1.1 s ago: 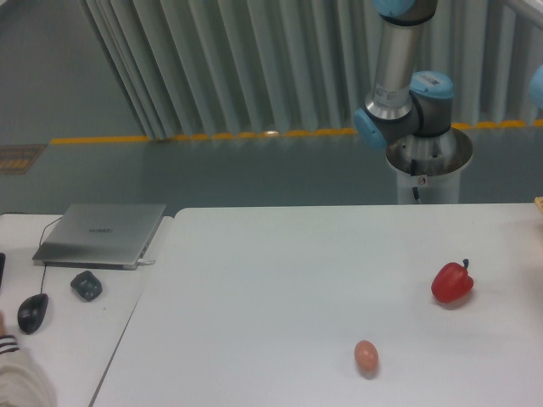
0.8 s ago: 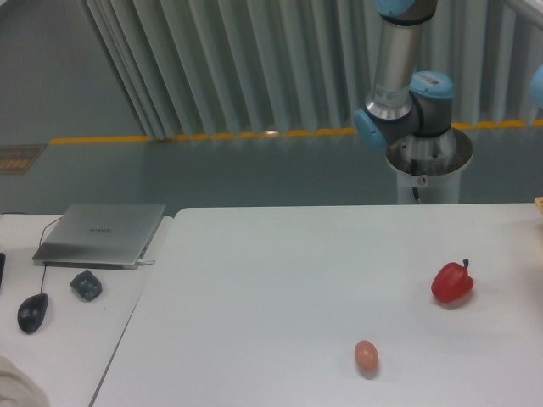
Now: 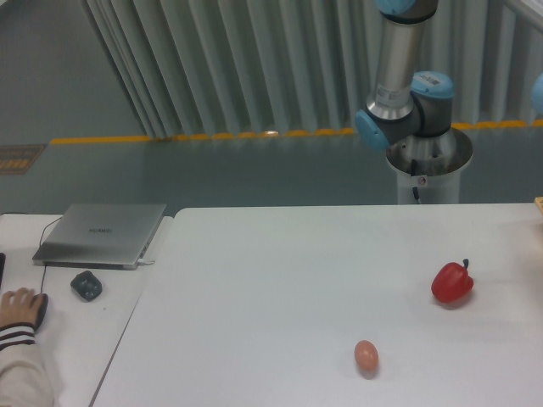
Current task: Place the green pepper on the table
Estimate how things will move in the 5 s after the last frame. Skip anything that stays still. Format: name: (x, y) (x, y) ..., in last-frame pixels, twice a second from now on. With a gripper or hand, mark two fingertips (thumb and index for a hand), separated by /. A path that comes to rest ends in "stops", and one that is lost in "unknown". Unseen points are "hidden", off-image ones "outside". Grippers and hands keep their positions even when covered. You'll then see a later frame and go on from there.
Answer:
human hand: (1, 309)/(8, 293) (12, 314)/(19, 295) stops
gripper: outside outside outside outside outside outside outside outside outside outside (494, 298)/(485, 288)

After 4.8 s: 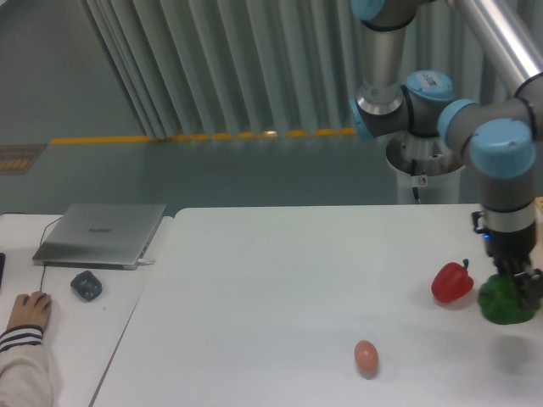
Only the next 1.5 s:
green bell pepper: (507, 299) (460, 306) (434, 320) (420, 328)
gripper: (522, 296)/(512, 286) (475, 305)/(462, 289) (479, 304)/(452, 272) outside/(518, 247)

